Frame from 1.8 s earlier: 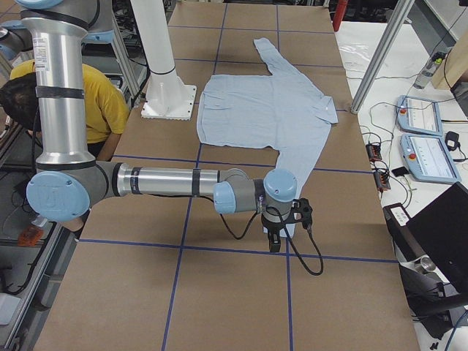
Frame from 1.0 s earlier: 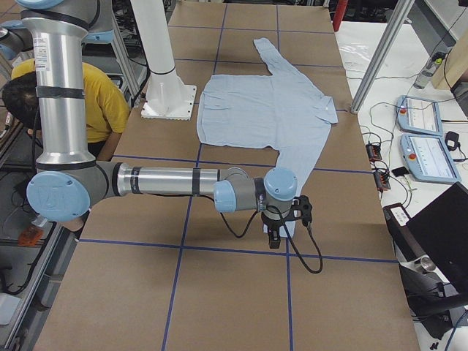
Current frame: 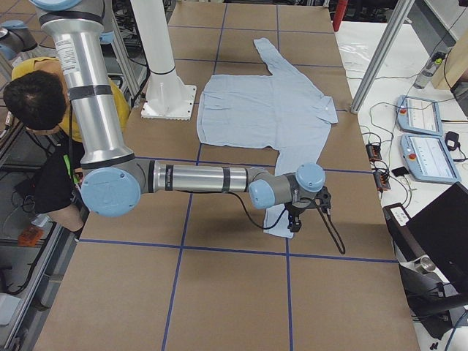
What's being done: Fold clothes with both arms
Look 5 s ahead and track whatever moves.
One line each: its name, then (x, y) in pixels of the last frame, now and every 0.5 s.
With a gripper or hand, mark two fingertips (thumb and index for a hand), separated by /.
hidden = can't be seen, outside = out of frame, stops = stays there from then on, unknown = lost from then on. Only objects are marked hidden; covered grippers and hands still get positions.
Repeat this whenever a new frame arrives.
light blue shirt: (272, 119) (272, 119) (272, 119) (272, 119) (272, 119) (272, 119) (272, 119) (272, 118) (270, 116) (268, 112) (266, 109)
hand on the left: outside outside outside outside outside outside outside outside (56, 129)/(50, 129) (56, 132)/(53, 135) (58, 135)/(59, 144)
robot's right gripper: (285, 205)/(288, 227) (293, 211)/(295, 233) (293, 214)/(292, 234) (290, 219)/(289, 237) (287, 225)/(286, 241) (286, 231)/(286, 238) (288, 230)/(288, 230) (292, 195)/(292, 195) (285, 147)/(285, 147) (293, 108)/(293, 108) (296, 86)/(296, 86)

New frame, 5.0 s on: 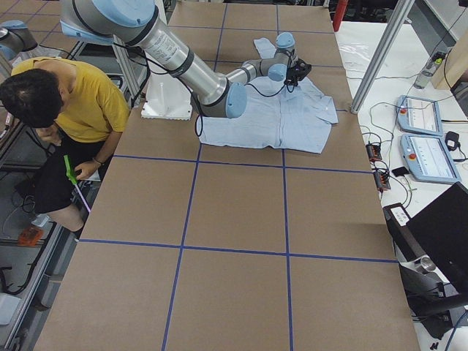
hand on the left: (58, 135)/(58, 143) (64, 147)/(64, 158) (70, 159)/(70, 173) (73, 166)/(72, 181) (74, 166)/(72, 181) (74, 167)/(72, 180) (72, 166)/(72, 178) stops
robot's left gripper: outside outside (263, 7)/(262, 11) (264, 19)/(264, 23) (266, 25)/(266, 30) (266, 31)/(267, 35) (267, 35)/(267, 39) (266, 37)/(266, 41) stops
robot's right gripper: (296, 86)/(296, 86) (295, 83)/(295, 83) (291, 79)/(287, 84) (289, 70)/(279, 82) (291, 70)/(281, 82) (291, 72)/(281, 85) (290, 76)/(280, 88) stops

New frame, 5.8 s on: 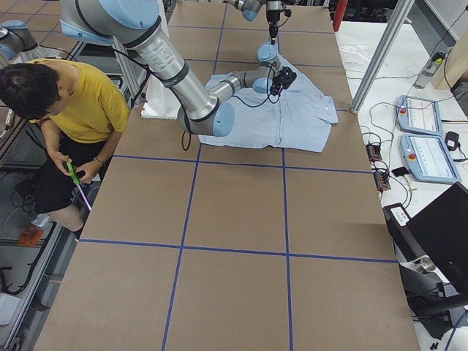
robot's left gripper: (272, 47)/(272, 47) (274, 71)/(274, 71) (286, 79)/(286, 79) (285, 91)/(285, 91) (278, 102)/(278, 102) (274, 105)/(279, 104) (265, 88)/(271, 84) (265, 70)/(269, 67) (268, 64)/(273, 62) stops
robot's right gripper: (290, 84)/(280, 97) (299, 100)/(289, 114) (298, 112)/(288, 127) (299, 125)/(289, 140) (301, 142)/(292, 159) (298, 145)/(288, 161) (281, 134)/(271, 149) (246, 122)/(234, 135) (222, 123)/(211, 134) (217, 131)/(207, 141) (213, 136)/(204, 144)

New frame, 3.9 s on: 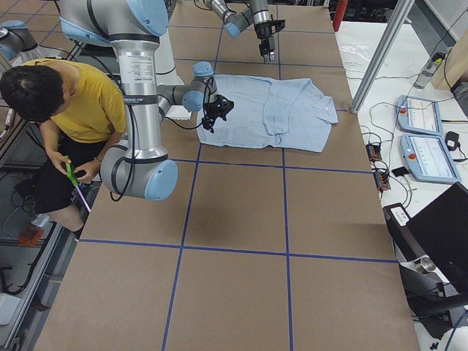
green-handled reacher tool: (76, 184) (75, 185) (74, 185) (73, 185) (72, 186) stops
hand on the right: (75, 170)/(78, 180) (77, 173)/(80, 181) (80, 175)/(83, 182) (83, 178)/(85, 183) stops
robot's left gripper: (267, 65)/(272, 62) (268, 64)/(273, 62) (268, 65)/(273, 62) (268, 64)/(273, 62) (268, 64)/(273, 62) (268, 64)/(273, 62) (268, 64)/(273, 62) (263, 65)/(268, 65) (243, 69)/(247, 73) (224, 68)/(227, 74) (216, 72)/(218, 78)
robot's right gripper: (226, 121)/(214, 132) (218, 130)/(207, 140) (214, 135)/(205, 143) (212, 138)/(204, 145) (210, 139)/(202, 145) (207, 142)/(203, 145) (205, 143)/(205, 143) (207, 138)/(207, 138) stops

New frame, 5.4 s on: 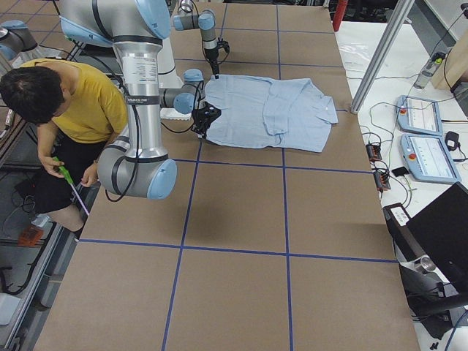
light blue shirt: (265, 113) (265, 113) (265, 113) (266, 112) (268, 112) (270, 111) (272, 111) (278, 111) (284, 112) (289, 113) (292, 113)
green-handled reacher tool: (69, 183) (62, 186) (58, 189) (59, 188) (67, 183) (76, 177) (83, 173) (84, 177) (84, 182) (84, 187) (84, 189)
hand on the left: (63, 164)/(62, 176) (54, 167)/(55, 180) (50, 171)/(49, 182) (55, 172)/(50, 182) (64, 167)/(60, 178) (72, 162)/(69, 174) (80, 159)/(77, 172) (81, 162)/(78, 175) (82, 167)/(79, 178) (83, 172)/(78, 180) (84, 175)/(79, 182)
robot's left gripper: (215, 75)/(217, 79) (215, 77)/(216, 79) (214, 76)/(215, 79) (213, 78)/(213, 78) (211, 76)/(211, 76) (208, 68)/(208, 68) (222, 58)/(222, 58) (248, 55)/(248, 55) (262, 53)/(262, 53) (276, 61)/(276, 61) (288, 64)/(288, 64)
robot's right gripper: (205, 138)/(205, 138) (205, 138)/(205, 138) (205, 138)/(205, 138) (205, 138)/(204, 138) (205, 137)/(205, 137) (205, 128)/(205, 128) (221, 119)/(221, 119) (242, 117)/(242, 117) (260, 119)/(260, 119) (279, 125)/(279, 125) (295, 134)/(295, 134)

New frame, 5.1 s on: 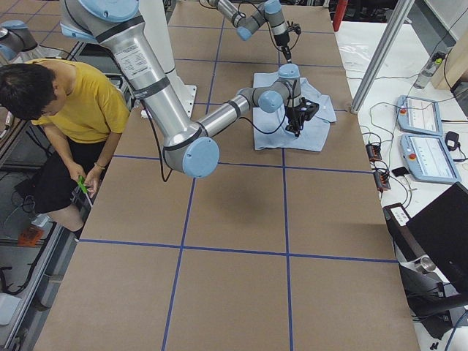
robot's left gripper: (291, 67)/(291, 67) (296, 73)/(296, 73) (300, 75)/(300, 75) (305, 72)/(305, 72) (307, 73)/(307, 73) (308, 69)/(309, 71) (305, 63)/(307, 65) (302, 61)/(304, 63) stops
robot's right gripper: (299, 137)/(299, 137) (305, 143)/(305, 143) (309, 147)/(309, 147) (313, 147)/(313, 147) (313, 148)/(313, 148) (319, 139)/(316, 143) (307, 132)/(297, 143) (283, 138)/(270, 149) (274, 143)/(262, 155) (270, 142)/(262, 150) (265, 142)/(265, 142)

